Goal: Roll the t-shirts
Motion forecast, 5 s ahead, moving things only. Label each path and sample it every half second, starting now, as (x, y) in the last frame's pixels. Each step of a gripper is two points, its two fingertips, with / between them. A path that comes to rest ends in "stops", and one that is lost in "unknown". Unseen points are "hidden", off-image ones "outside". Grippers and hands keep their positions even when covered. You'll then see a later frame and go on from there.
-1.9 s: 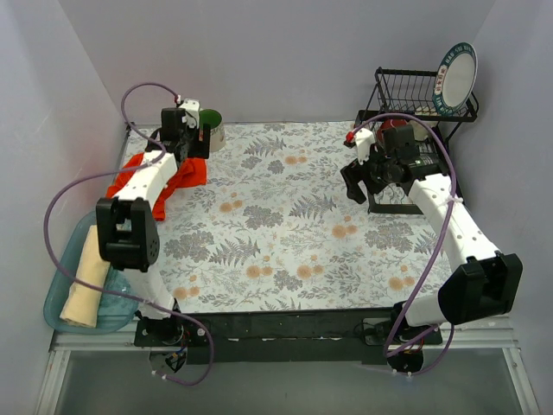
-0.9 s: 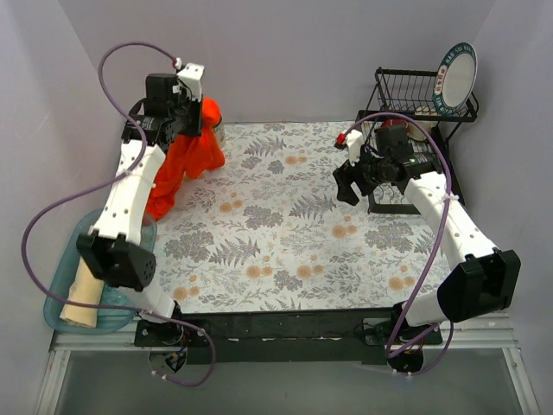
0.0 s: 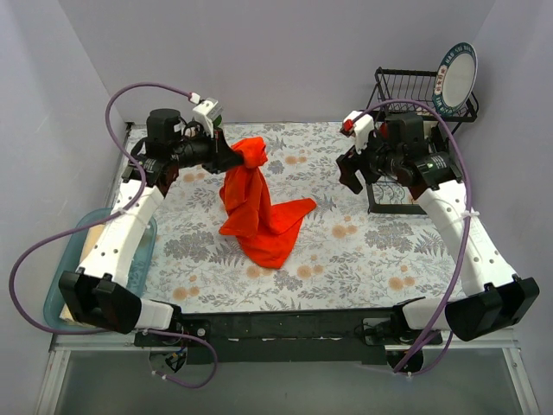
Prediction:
orange t-shirt: (260, 209) (263, 212) (263, 215) (264, 216) (264, 216) (264, 216) (264, 216) (264, 214) (269, 205) (279, 194) (281, 180)
robot's left gripper: (242, 158)/(244, 159) (217, 157)/(240, 160) (178, 194)/(206, 197) (166, 194)/(195, 195) (191, 212)/(212, 212) (204, 223)/(223, 215) (192, 218)/(211, 208) (194, 218)/(211, 207) (223, 236)/(239, 227) (249, 248)/(263, 244) (254, 211)/(256, 210)
robot's right gripper: (340, 179)/(359, 159) (303, 215)/(310, 191) (271, 233)/(274, 214) (269, 220)/(271, 210) (265, 164)/(265, 164) (273, 196)/(277, 184) (271, 206)/(275, 196) (266, 196)/(266, 196) (277, 135)/(277, 135) (299, 121)/(299, 121) (320, 115)/(320, 115)

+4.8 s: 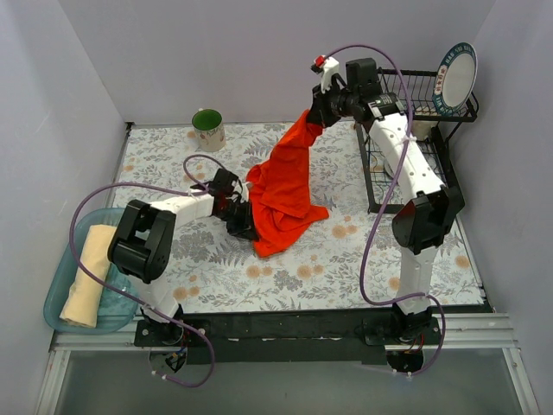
orange t-shirt: (283, 190) (277, 159) (286, 212) (270, 223) stops
robot's left gripper: (258, 239)/(259, 239) (204, 150)/(205, 150) (202, 163)/(204, 164) (196, 166)/(218, 170) (199, 185)/(223, 191) (199, 195)/(222, 201) (195, 199)/(219, 206) (195, 201)/(218, 207) (196, 201)/(220, 207) (197, 203)/(221, 209) (196, 208)/(220, 215)
robot's right gripper: (307, 118)/(307, 118) (364, 114)/(364, 114) (366, 165)/(366, 165) (362, 184)/(374, 177) (338, 231)/(339, 212) (308, 233)/(306, 221) (302, 239)/(300, 229) (298, 230)/(297, 223) (298, 225)/(297, 218) (335, 246)/(330, 237) (353, 261)/(345, 255)

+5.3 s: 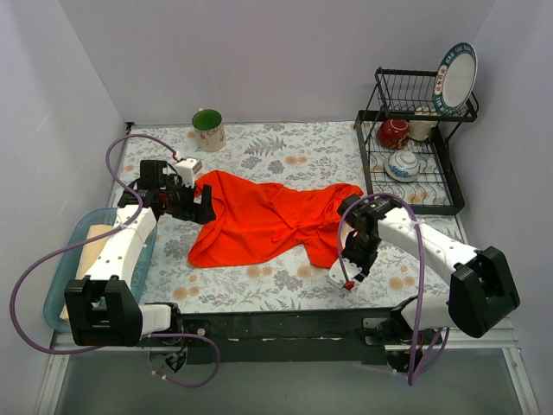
orange t-shirt: (270, 221) (270, 221) (270, 221) (270, 221) (267, 217) (269, 210) (270, 208) (271, 208) (275, 201) (281, 165) (282, 128)
robot's left gripper: (192, 210)/(216, 216) (191, 210)/(214, 215) (189, 209)/(213, 215) (187, 209)/(211, 214) (187, 214)/(208, 226) (191, 237)/(201, 254) (195, 255)/(204, 268) (199, 259)/(205, 268) (196, 264)/(197, 265) (181, 132)/(183, 132) (141, 70)/(144, 70)
robot's right gripper: (358, 269)/(348, 264) (352, 263)/(344, 257) (350, 260)/(341, 254) (348, 256)/(345, 254) (311, 191)/(311, 191) (323, 154)/(323, 154) (325, 154)/(325, 154) (329, 157)/(329, 157) (329, 156)/(329, 156) (385, 75)/(385, 75) (418, 47)/(418, 47)

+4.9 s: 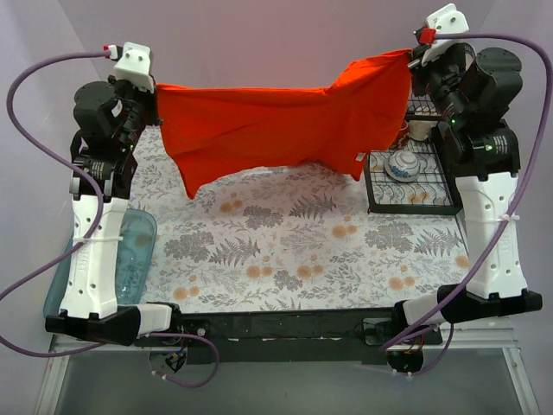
orange t-shirt: (284, 125) (274, 137) (275, 174) (281, 221) (287, 260) (284, 248) (277, 225) (278, 234) (278, 241) stops
robot's left gripper: (153, 86)/(155, 86) (100, 56)/(104, 56) (17, 99)/(22, 99) (121, 89)/(124, 90) (206, 187)/(207, 188) (192, 164)/(194, 164) (187, 157)/(189, 157) (187, 176)/(189, 177) (183, 192)/(184, 193) (184, 214)/(185, 215) (171, 208)/(188, 219)
robot's right gripper: (412, 49)/(412, 49) (447, 47)/(447, 47) (534, 104)/(534, 104) (444, 64)/(444, 64) (347, 161)/(347, 161) (340, 127)/(340, 127) (339, 135)/(339, 135) (350, 151)/(350, 151) (356, 195)/(356, 195) (361, 218)/(361, 218) (362, 224)/(365, 218)

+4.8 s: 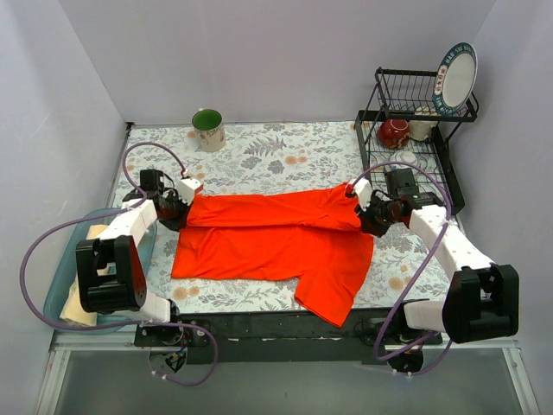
orange t-shirt: (278, 245) (278, 245) (278, 245) (278, 245) (277, 244) (274, 241) (267, 232) (263, 226) stops
robot's left gripper: (184, 224)/(186, 225) (176, 189)/(186, 193) (187, 202)/(190, 202) (183, 201)/(187, 202) (175, 198)/(191, 198) (187, 195)/(188, 195) (171, 175)/(173, 175) (161, 170)/(176, 170) (168, 192)/(184, 191) (171, 199)/(186, 198) (171, 200)/(186, 200)
robot's right gripper: (363, 229)/(363, 229) (354, 198)/(357, 193) (352, 185)/(354, 182) (350, 191)/(352, 188) (347, 190)/(349, 187) (347, 190)/(349, 187) (341, 183)/(343, 181) (331, 172)/(335, 167) (306, 211)/(310, 204) (305, 207)/(309, 200) (301, 213)/(303, 209)

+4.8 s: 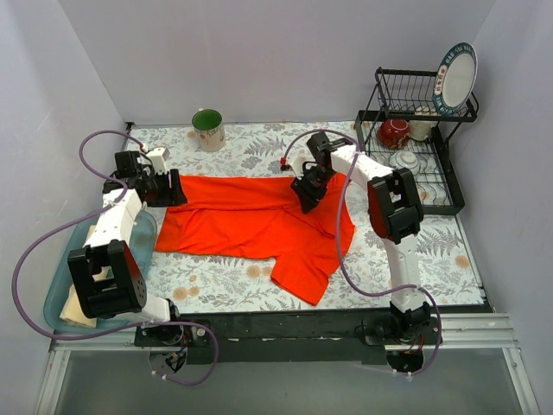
robot's left gripper: (171, 200)/(186, 200) (170, 198)/(185, 197) (171, 195)/(186, 195) (173, 194)/(189, 192) (170, 186)/(187, 183) (179, 182)/(181, 182) (178, 180)/(179, 180) (173, 178)/(174, 178) (169, 178)/(171, 178) (168, 178)/(169, 178) (159, 164)/(178, 159)
robot's right gripper: (303, 212)/(307, 206) (298, 214)/(298, 212) (282, 235)/(283, 227) (342, 168)/(349, 162) (341, 174)/(345, 171) (350, 173)/(350, 173) (350, 173)/(350, 173) (347, 175)/(350, 174) (346, 173)/(346, 173) (350, 167)/(355, 165) (338, 172)/(347, 167)

